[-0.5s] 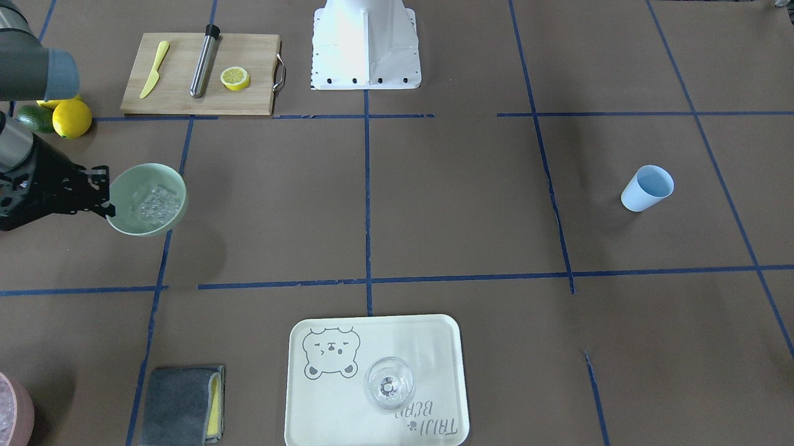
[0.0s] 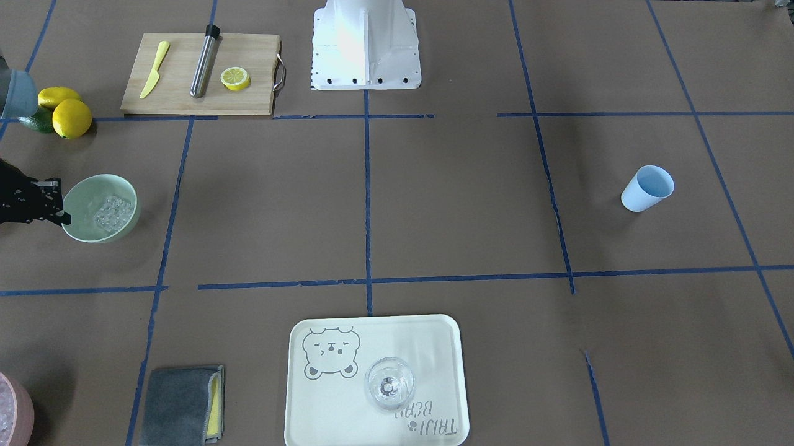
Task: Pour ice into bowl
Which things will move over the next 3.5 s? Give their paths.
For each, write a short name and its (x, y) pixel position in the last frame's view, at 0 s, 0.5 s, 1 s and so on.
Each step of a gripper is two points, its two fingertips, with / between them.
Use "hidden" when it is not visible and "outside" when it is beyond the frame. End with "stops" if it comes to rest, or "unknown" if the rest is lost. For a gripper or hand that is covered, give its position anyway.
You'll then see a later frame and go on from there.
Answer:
robot's right gripper: (68, 223)/(66, 223) (62, 228)/(59, 229) (39, 232)/(6, 243) outside outside outside outside outside

